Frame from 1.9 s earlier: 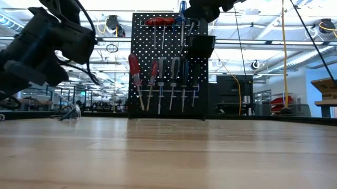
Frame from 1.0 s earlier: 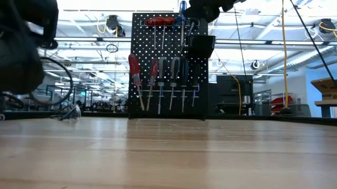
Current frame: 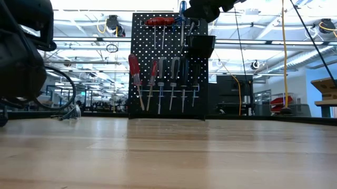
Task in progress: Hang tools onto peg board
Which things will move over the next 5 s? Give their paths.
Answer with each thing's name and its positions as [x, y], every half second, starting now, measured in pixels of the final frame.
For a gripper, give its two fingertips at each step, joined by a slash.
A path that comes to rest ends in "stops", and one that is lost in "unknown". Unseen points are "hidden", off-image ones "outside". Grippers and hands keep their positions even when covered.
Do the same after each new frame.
chrome socket: hidden [9, 119] [9, 119] [9, 119] [9, 119] hidden [125, 118] [158, 119] [192, 120] [205, 120] [214, 121]
chrome socket: hidden [1, 117] [1, 117] [1, 117] [1, 117] hidden [63, 117] [61, 117] stops
safety glasses: [67, 112] [67, 112] [67, 112] [67, 112] [67, 112] [70, 112] [76, 112] stops
robot's left gripper: outside outside outside outside outside [20, 114]/[20, 114] [59, 77]/[59, 77] [120, 21]/[120, 21] [125, 32]/[131, 26] [127, 36]/[134, 28] [127, 35]/[133, 28]
robot's right gripper: [189, 5]/[184, 15] [189, 4]/[183, 14] [189, 5]/[183, 14] [189, 5]/[183, 14] [189, 4]/[183, 13] [189, 4]/[182, 11] [185, 14]/[183, 19] [180, 83]/[180, 86] [180, 101]/[191, 103] [206, 135]/[209, 135] [205, 119]/[209, 118]

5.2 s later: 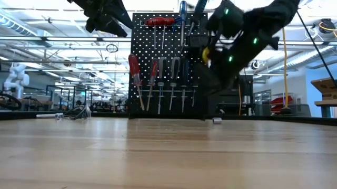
robot's left gripper: [127, 35]/[133, 28] [127, 36]/[133, 28] [127, 36]/[133, 28] [126, 38]/[131, 31] [128, 25]/[131, 16] [121, 4]/outside outside [109, 5]/outside [108, 8]/[110, 0] [90, 48]/[100, 44] [89, 85]/[98, 85]
robot's right gripper: [195, 99]/[203, 98] [220, 114]/[219, 108] [223, 116]/[217, 113] [227, 136]/[223, 134] [221, 116]/[220, 116] [199, 30]/[199, 32] [205, 10]/[206, 12] [196, 33]/[199, 34] [197, 27]/[202, 29] [202, 29]/[204, 34] [206, 61]/[208, 65]

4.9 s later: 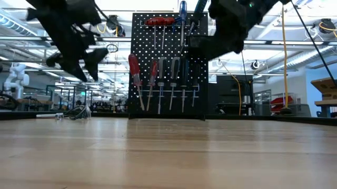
safety glasses: [77, 112] [78, 112] [81, 111] [84, 107] [92, 84] [100, 61] [119, 38] [131, 29] [132, 33] [133, 29] [133, 28]
robot's left gripper: [88, 80]/[98, 79] [84, 103]/[93, 105] [88, 113]/[98, 114] [91, 115]/[94, 115] [93, 106]/[93, 106] [99, 71]/[99, 72] [113, 40]/[112, 41] [121, 43]/[121, 44] [122, 49]/[122, 49] [123, 43]/[122, 44] [123, 42]/[122, 43]
robot's right gripper: [204, 54]/[206, 59] [206, 66]/[209, 70] stops

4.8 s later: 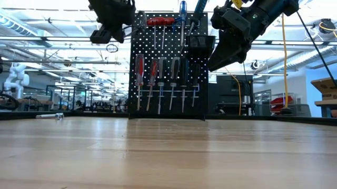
safety glasses: [133, 26] [133, 30] [133, 31] [133, 31] [134, 33] [135, 34] [137, 37] stops
robot's left gripper: [122, 40]/[122, 41] [121, 44]/[121, 44] [122, 44]/[121, 45] [123, 45]/[122, 45] [122, 47]/[122, 48] [124, 50]/[123, 50] [128, 45]/[125, 51] [123, 47]/[120, 54] [115, 41]/[113, 48] [85, 62]/[89, 63] [48, 103]/[56, 107]

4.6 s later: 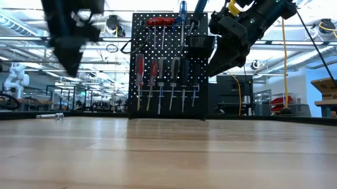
chrome socket: [60, 117] [60, 117] [60, 117] [60, 117] [60, 117] [60, 117] [62, 117] [63, 117] [64, 117] [64, 117] [80, 115]
robot's left gripper: [74, 74]/[78, 76] [56, 103]/[64, 107] [57, 106]/[70, 109] [55, 112]/[69, 114] [54, 116]/[68, 119] [57, 117]/[70, 120] [60, 120]/[68, 121] [66, 117]/[72, 119] [69, 114]/[75, 116] [63, 118]/[71, 119] [75, 118]/[78, 119]

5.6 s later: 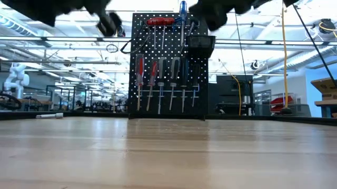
robot's right gripper: [197, 4]/[190, 14] outside outside outside outside outside outside outside outside outside outside

